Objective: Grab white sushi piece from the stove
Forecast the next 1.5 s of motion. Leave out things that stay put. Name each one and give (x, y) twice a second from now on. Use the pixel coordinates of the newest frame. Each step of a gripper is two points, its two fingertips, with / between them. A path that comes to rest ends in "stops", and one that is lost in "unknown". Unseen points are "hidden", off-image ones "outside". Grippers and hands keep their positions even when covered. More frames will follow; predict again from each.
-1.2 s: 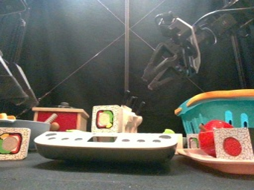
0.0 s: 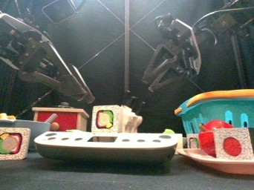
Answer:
white sushi piece: (107, 119) (107, 119) (109, 119) (113, 120)
left gripper: (85, 97)/(94, 101) (98, 113)/(104, 112) (105, 116)/(108, 116) (109, 114)/(110, 116)

